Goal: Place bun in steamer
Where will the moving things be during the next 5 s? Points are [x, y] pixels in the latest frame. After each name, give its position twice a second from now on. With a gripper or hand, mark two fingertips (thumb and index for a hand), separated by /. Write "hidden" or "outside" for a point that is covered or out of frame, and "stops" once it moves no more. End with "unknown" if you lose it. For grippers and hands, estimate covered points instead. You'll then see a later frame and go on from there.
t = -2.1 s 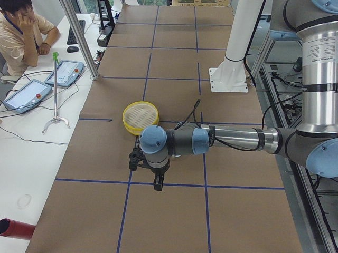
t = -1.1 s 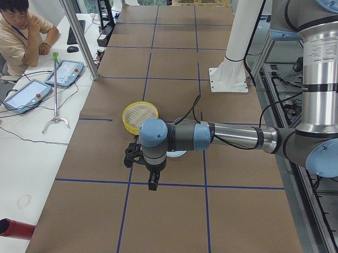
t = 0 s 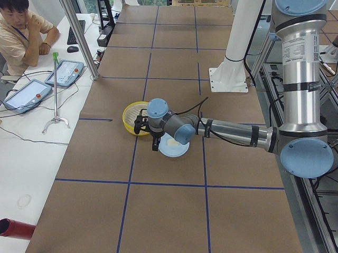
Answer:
white bun: [173, 142] [173, 142] [173, 142] [173, 142] [173, 142] [173, 141] [166, 130] [157, 120] [143, 114] [139, 113] [140, 114]
human hand on the left: [30, 20]/[34, 16] [29, 19]/[33, 15] [29, 19]/[33, 15] [30, 20]/[33, 16] [24, 19]/[23, 12] [28, 18]/[29, 11] [28, 21]/[33, 17] [28, 24]/[36, 21] [27, 25]/[34, 21] [28, 26]/[34, 22] [30, 27]/[36, 22]
human hand on the right: [40, 48]/[40, 53] [40, 48]/[39, 53] [40, 48]/[39, 53] [40, 48]/[39, 53] [39, 48]/[39, 53] [40, 48]/[39, 53] [39, 48]/[39, 53] [40, 42]/[39, 47] [45, 22]/[41, 29] [44, 16]/[38, 23] [39, 19]/[34, 25]
robot's left gripper: [157, 148]/[160, 133] [168, 145]/[168, 132] [171, 150]/[171, 137] [173, 150]/[173, 138] [174, 147]/[174, 141] [174, 143]/[174, 142] [170, 132]/[170, 130] [157, 121]/[157, 119] [142, 115]/[142, 114] [141, 118]/[142, 117] [143, 119]/[143, 116]

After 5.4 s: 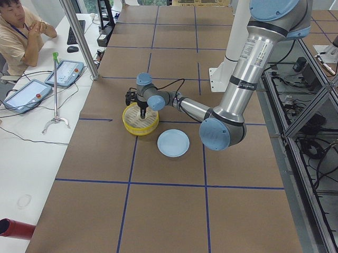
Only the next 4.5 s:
human hand on the left: [31, 28]/[38, 22] [31, 29]/[38, 25] [31, 29]/[38, 26] [29, 26]/[36, 22] [30, 24]/[37, 20] [32, 22]/[38, 18] [33, 22]/[38, 16] [32, 22]/[38, 16] [31, 22]/[38, 15] [32, 25]/[37, 19]
human hand on the right: [35, 22]/[30, 27] [37, 24]/[31, 29] [38, 25]/[33, 29] [38, 22]/[33, 26] [39, 22]/[34, 25] stops
robot's left gripper: [143, 119]/[144, 115] [143, 121]/[144, 113] [142, 120]/[143, 111] [133, 122]/[135, 111] [127, 142]/[132, 130] [137, 177]/[143, 161] [150, 187]/[155, 168] [153, 190]/[158, 170] stops

